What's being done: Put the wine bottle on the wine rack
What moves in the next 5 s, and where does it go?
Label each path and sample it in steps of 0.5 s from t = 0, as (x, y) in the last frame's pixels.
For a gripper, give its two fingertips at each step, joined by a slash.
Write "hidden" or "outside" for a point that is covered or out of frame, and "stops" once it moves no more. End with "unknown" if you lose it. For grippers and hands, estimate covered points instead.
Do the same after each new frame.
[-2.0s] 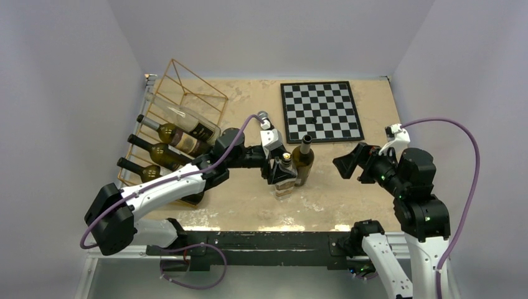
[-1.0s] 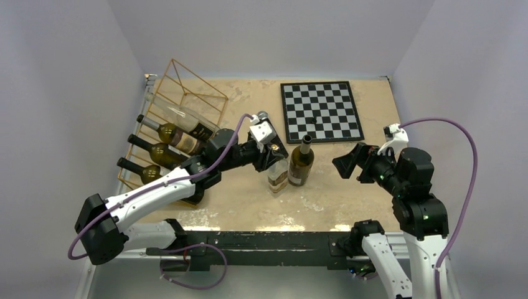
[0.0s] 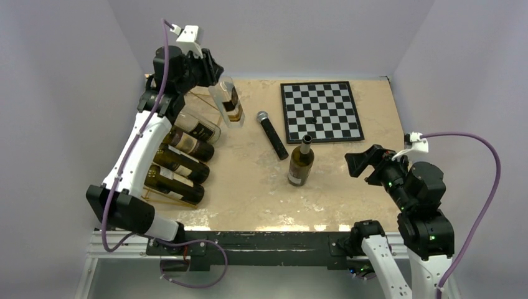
clear glass liquor bottle: (227, 99) (215, 93) (212, 87) (204, 92) (202, 97) (199, 99) (195, 101) stops
robot's left gripper: (214, 67)/(222, 68) (199, 68)/(206, 66) (194, 59)/(201, 58) (185, 68)/(191, 66) (184, 75)/(189, 73) (182, 75)/(188, 74) (174, 83)/(185, 78) (165, 85)/(178, 75) (158, 87)/(171, 74) (144, 76)/(160, 65) (237, 60)/(255, 67)

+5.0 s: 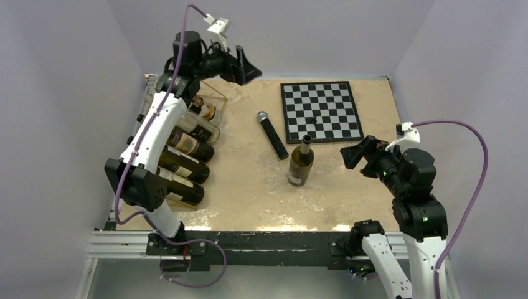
dark green wine bottle: (301, 164) (301, 164) (301, 164) (301, 165) (301, 166) (297, 162) (277, 145) (245, 104) (230, 95) (214, 86) (204, 80)
robot's left gripper: (244, 64)/(261, 72) (292, 118)/(297, 139) (304, 131)/(310, 152) (312, 138)/(316, 153) (316, 140)/(317, 147) (306, 135)/(309, 142) (286, 115)/(291, 121) (238, 68)/(246, 70) (207, 51)/(213, 51) (194, 46)/(201, 44) (180, 51)/(187, 48)

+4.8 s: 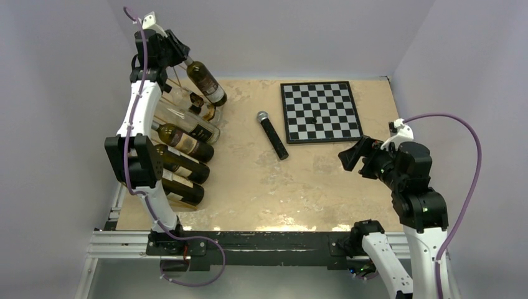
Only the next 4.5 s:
robot's left gripper: (182, 51)/(188, 48) (182, 57)/(188, 54) (180, 62)/(186, 58) (175, 66)/(181, 60) (173, 74)/(183, 64) (172, 77)/(186, 63) (174, 66)/(193, 54) (170, 108)/(193, 102) (156, 152)/(183, 152) (138, 161)/(169, 161)
robot's right gripper: (340, 153)/(363, 158) (340, 153)/(362, 157) (339, 152)/(361, 156) (339, 151)/(361, 156) (339, 151)/(360, 156) (338, 150)/(360, 156) (340, 150)/(363, 155) (347, 150)/(372, 154) (356, 156)/(381, 160) (374, 165)/(401, 172)

